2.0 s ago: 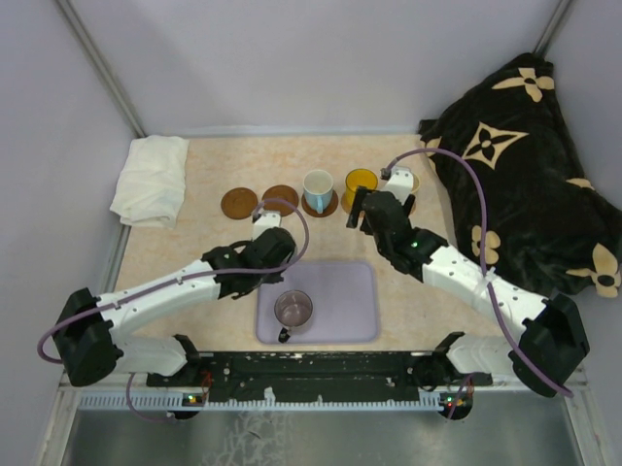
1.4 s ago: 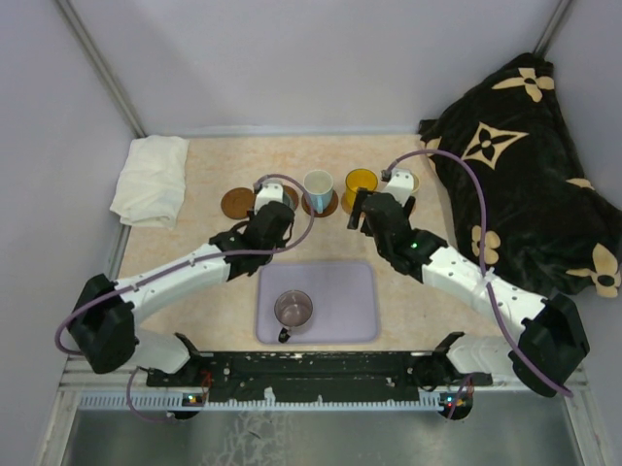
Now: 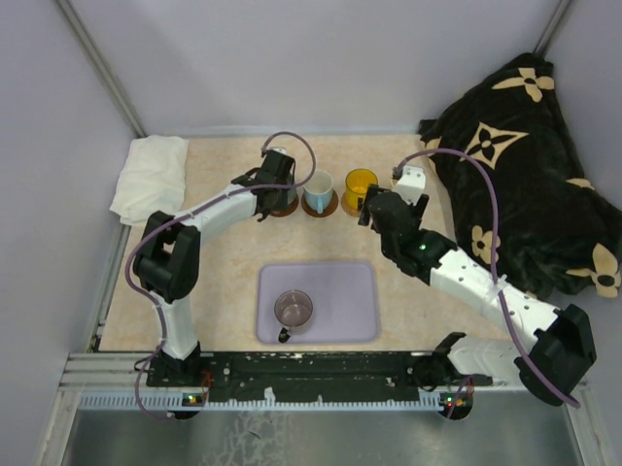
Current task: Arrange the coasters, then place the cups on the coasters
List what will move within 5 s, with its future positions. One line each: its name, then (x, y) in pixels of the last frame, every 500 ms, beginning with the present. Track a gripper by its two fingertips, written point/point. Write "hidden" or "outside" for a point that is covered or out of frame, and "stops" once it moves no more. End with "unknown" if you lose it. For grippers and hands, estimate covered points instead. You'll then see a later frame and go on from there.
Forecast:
robot's left gripper: (275, 204)/(280, 204) (274, 208)/(279, 208) (274, 209)/(280, 208) (267, 209)/(283, 208) (256, 204)/(281, 200) (251, 226)/(279, 226) (267, 282)/(295, 290) (269, 319)/(297, 329) (271, 328)/(292, 335) (275, 331)/(292, 336) (282, 331)/(287, 333)
robot's right gripper: (371, 204)/(401, 210) (370, 205)/(400, 211) (368, 206)/(399, 211) (367, 206)/(397, 212) (366, 207)/(396, 212) (362, 207)/(394, 212) (362, 208)/(393, 213) stops

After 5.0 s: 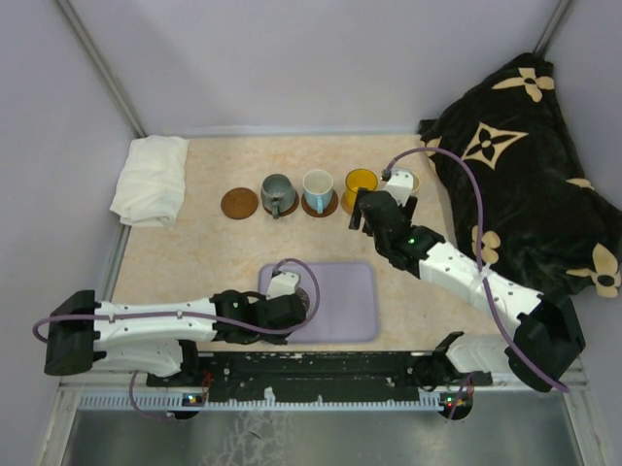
purple mug with black handle: (292, 307) (278, 280) (228, 234) (231, 207) (233, 188) (234, 189) stops
robot's left gripper: (282, 331)/(287, 333) (270, 302)/(275, 304) (227, 258)/(233, 257) (222, 226)/(227, 225) (232, 203)/(237, 202) (233, 197)/(238, 196) (232, 205)/(237, 205) stops
robot's right gripper: (360, 211)/(390, 216) (364, 221)/(394, 226) (379, 217)/(409, 224) (408, 210)/(438, 221) (408, 210)/(438, 220) (406, 210)/(436, 221) (404, 212)/(434, 222) stops

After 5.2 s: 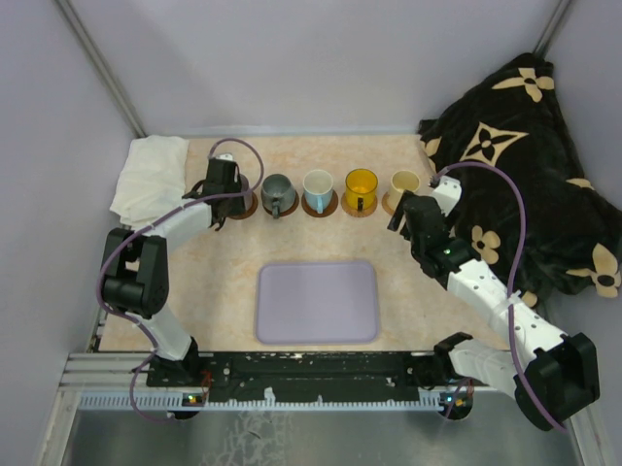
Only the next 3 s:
robot's left gripper: (228, 208)/(240, 207) (224, 212)/(236, 211) (221, 215)/(234, 214) (217, 205)/(243, 201) (198, 195)/(231, 188) (171, 219)/(206, 208) (147, 242)/(182, 224)
robot's right gripper: (401, 214)/(429, 224) (400, 214)/(428, 224) (400, 214)/(428, 224) (398, 215)/(429, 226) (425, 205)/(459, 220) (438, 216)/(473, 233) (452, 220)/(486, 241)

